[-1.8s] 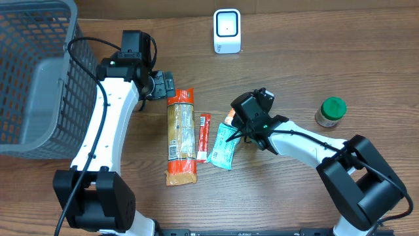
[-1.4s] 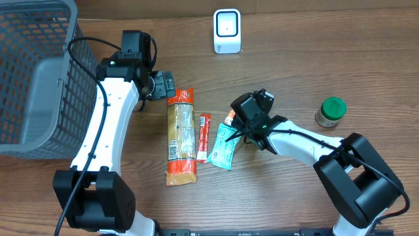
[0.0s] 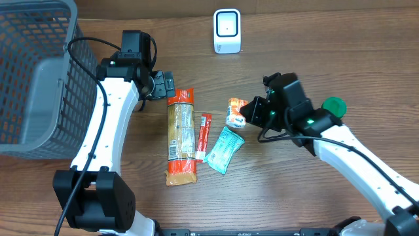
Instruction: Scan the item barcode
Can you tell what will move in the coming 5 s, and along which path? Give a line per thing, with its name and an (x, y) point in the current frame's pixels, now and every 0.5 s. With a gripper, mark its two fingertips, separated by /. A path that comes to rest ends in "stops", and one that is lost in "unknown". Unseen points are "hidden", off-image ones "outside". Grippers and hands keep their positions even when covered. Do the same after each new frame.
small orange packet: (238, 113) (249, 110) (268, 136) (268, 136) (269, 136) (271, 135) (280, 124) (283, 87) (279, 54) hidden hidden
right gripper: (240, 110)/(242, 113) (252, 107)/(254, 109) (269, 130)/(270, 132) (270, 130)/(272, 132) (272, 131)/(273, 133) (275, 131)/(276, 133) (283, 120)/(285, 123) (287, 82)/(288, 86) (269, 42)/(271, 45) (239, 29)/(241, 31) (230, 25)/(233, 27)

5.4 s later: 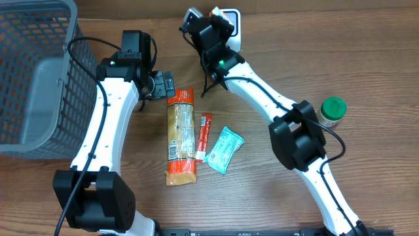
small orange packet: (222, 20) (228, 23) (236, 17) (251, 30) (272, 72) (293, 114) (303, 132) (305, 134) (311, 132) (330, 137) (330, 136)
right gripper: (223, 22)/(226, 24) (227, 25)/(231, 27) (234, 19)/(238, 21) (248, 30)/(251, 32) (267, 67)/(271, 68) (286, 104)/(290, 104) (293, 123)/(299, 123) (292, 131)/(301, 130) (292, 130)/(309, 127) (306, 127)/(327, 128) (260, 134)/(275, 136)

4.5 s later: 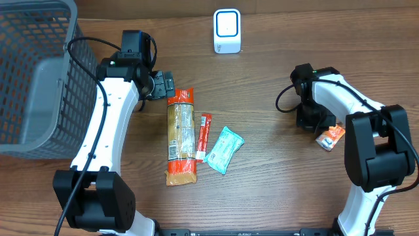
teal packet: (224, 150) (224, 150) (224, 150) (224, 150) (223, 150) (222, 149) (236, 146) (244, 144) (241, 146) stops
right gripper: (306, 127)/(327, 128) (260, 134)/(275, 136) (215, 140)/(224, 144) (221, 148)/(237, 149) (223, 149)/(240, 152) (222, 147)/(235, 151) (238, 144)/(245, 148) (246, 143)/(252, 147) (240, 143)/(249, 148) stops

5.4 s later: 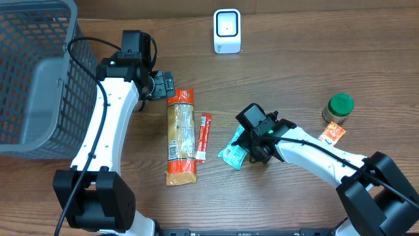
teal packet: (238, 146) (238, 146) (238, 146) (237, 146) (236, 145) (236, 146) (248, 145) (254, 147) (260, 155) stops
right gripper: (239, 142)/(247, 148) (239, 141)/(247, 147) (239, 141)/(246, 146) (239, 141)/(245, 146) (238, 140)/(244, 145) (238, 140)/(242, 144) (254, 139)/(257, 142) (257, 139)/(260, 142) (258, 140)/(263, 143) (254, 140)/(264, 143) (254, 146)/(269, 149)

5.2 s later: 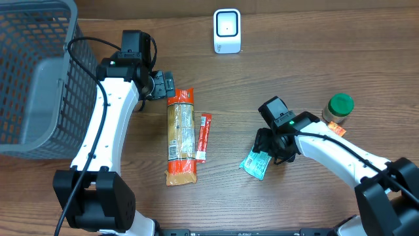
teal packet: (260, 155) (258, 155) (255, 155) (254, 155) (251, 154) (248, 153) (248, 153) (248, 153) (250, 152) (251, 152) (252, 147)
right gripper: (253, 149)/(271, 151) (251, 146)/(270, 151) (252, 149)/(271, 154) (252, 154)/(272, 159) (248, 154)/(268, 159) (247, 153)/(267, 157) (250, 152)/(267, 156) (250, 153)/(265, 155) (254, 146)/(262, 151) (255, 144)/(260, 149) (258, 141)/(262, 145)

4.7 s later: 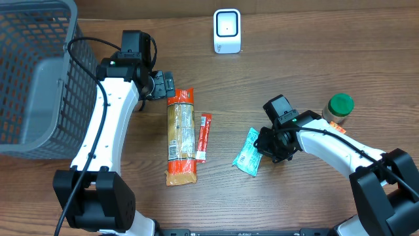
teal packet: (251, 152) (253, 145) (253, 136) (250, 123) (253, 101) (252, 111) (251, 115) stops
right gripper: (255, 144)/(260, 149) (260, 139)/(263, 143) (260, 131)/(261, 135) (254, 118)/(256, 122) (252, 93)/(255, 97) (260, 96)/(266, 101) (260, 102)/(268, 112) (258, 110)/(267, 121) (260, 114)/(268, 125) (254, 120)/(264, 129) (251, 119)/(261, 123)

